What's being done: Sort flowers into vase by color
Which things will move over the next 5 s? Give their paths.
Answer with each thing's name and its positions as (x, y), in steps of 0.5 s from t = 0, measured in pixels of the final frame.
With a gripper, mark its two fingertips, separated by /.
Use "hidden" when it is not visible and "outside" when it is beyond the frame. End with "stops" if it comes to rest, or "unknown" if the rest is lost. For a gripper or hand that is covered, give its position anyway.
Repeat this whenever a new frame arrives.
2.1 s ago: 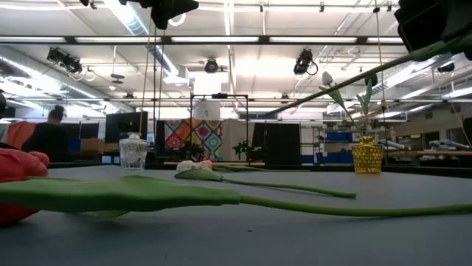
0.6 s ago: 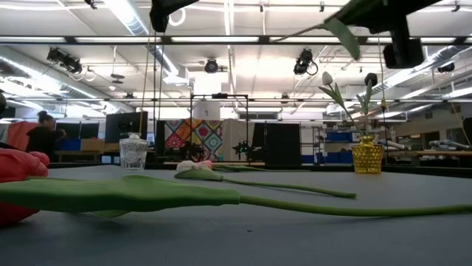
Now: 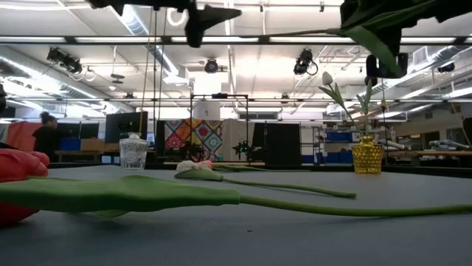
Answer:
black tulip: (363, 31) (350, 31) (321, 38) (296, 31) (286, 31) (278, 32) (273, 33) (269, 34) (259, 37) (253, 43) (254, 42)
robot's left gripper: (243, 13)/outside outside (281, 18)/outside (280, 28)/(281, 22) (285, 46)/(284, 49) (266, 40)/(261, 44) (263, 57)/(258, 61) (264, 61)/(261, 64) (258, 65)/(258, 66) (253, 69)/(253, 69) (274, 49)/(274, 49)
robot's right gripper: (344, 32)/(344, 35) (332, 34)/(333, 37) (300, 40)/(301, 45) (277, 33)/(278, 38) (275, 28)/(276, 32) (269, 35)/(270, 38) (266, 31)/(267, 33) (264, 29)/(264, 31) (264, 29)/(265, 36) (293, 7)/(294, 23) (317, 8)/(319, 21)

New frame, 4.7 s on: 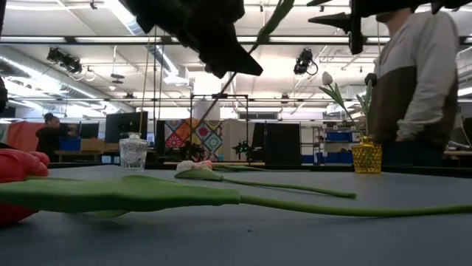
black tulip: (253, 46) (255, 39) (257, 32) (258, 30) (263, 36) (277, 47) (300, 56) (318, 51) (341, 60) (361, 70) (360, 80)
robot's left gripper: (261, 71)/(261, 71) (277, 35)/(277, 35) (276, 28)/(276, 28) (275, 38)/(275, 38) (274, 44)/(274, 39) (269, 45)/(272, 28) (237, 32)/(238, 16) (204, 29)/(201, 13) stops
robot's right gripper: (307, 7)/(308, 21) (314, 16)/(316, 29) (280, 6)/(281, 23) (254, 13)/(255, 31) (250, 25)/(250, 26) (265, 37)/(266, 38) (289, 46)/(290, 47) (309, 44)/(310, 45) (334, 57)/(336, 58) (361, 66)/(362, 66) (356, 67)/(357, 66)

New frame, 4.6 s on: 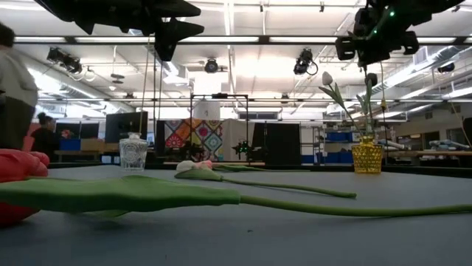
black tulip: (364, 72) (359, 81) (354, 91) (354, 96) stops
robot's right gripper: (359, 65)/(361, 65) (353, 70)/(354, 70) (342, 90)/(347, 90) (346, 100)/(355, 102) (356, 106)/(365, 109) (358, 110)/(368, 114) (349, 100)/(357, 108) (349, 97)/(357, 105) (315, 55)/(318, 68) (305, 57)/(310, 70) (317, 58)/(323, 71)

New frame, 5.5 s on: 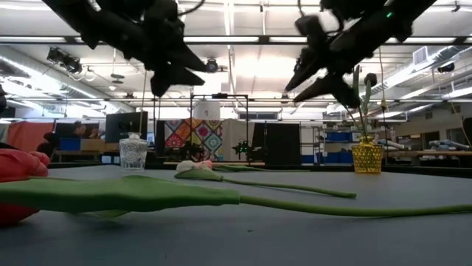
robot's left gripper: (205, 84)/(208, 71) (161, 127)/(164, 116) (116, 143)/(117, 133) (118, 147)/(120, 138) (143, 124)/(145, 111) (134, 129)/(135, 115) (134, 129)/(136, 115) (143, 103)/(145, 86) (170, 31)/(172, 13) (164, 38)/(167, 22) (166, 37)/(168, 22)
robot's right gripper: (286, 90)/(294, 101) (247, 122)/(255, 130) (248, 155)/(258, 158) (306, 136)/(313, 137) (242, 113)/(248, 117) (219, 131)/(226, 133) (215, 145)/(224, 148) (199, 119)/(207, 123) (193, 68)/(201, 73) (202, 114)/(210, 121) (203, 172)/(214, 179)

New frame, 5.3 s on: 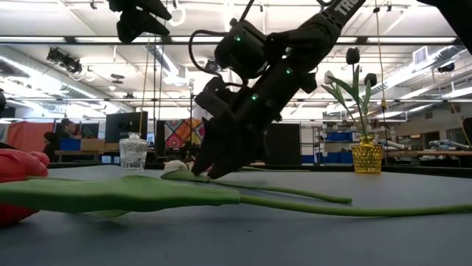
white tulip: (230, 183) (241, 166) (253, 149) (257, 111) (252, 52) (245, 33) (239, 14) (232, 6) (226, 6) (225, 6) (235, 8)
robot's left gripper: (168, 34)/(170, 20) (176, 24)/(177, 10) (177, 23)/(177, 9) (180, 36)/(181, 25) (198, 30)/(201, 18) outside (233, 0)/outside outside outside outside outside
robot's right gripper: (199, 188)/(214, 193) (212, 190)/(213, 190) (234, 154)/(234, 154) (243, 100)/(244, 100) (245, 28)/(246, 28) outside outside outside outside outside outside

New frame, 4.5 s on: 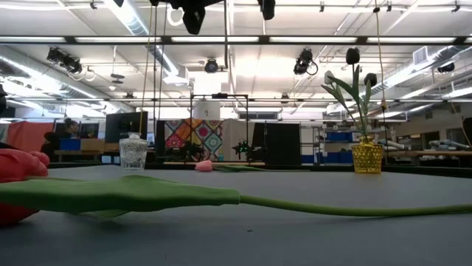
white tulip: (225, 6) (235, 8) (245, 9) (266, 13) (294, 14) (311, 17) (334, 36) (356, 55) (365, 68) (364, 75) (363, 83)
robot's left gripper: outside outside (225, 5)/outside outside stops
robot's right gripper: outside outside outside (266, 7)/(266, 7) (293, 9)/(293, 10) (312, 23)/(312, 23) (347, 46)/(348, 46) (359, 63)/(359, 63) (361, 68)/(362, 68) (363, 71)/(363, 71) (363, 78)/(365, 78)

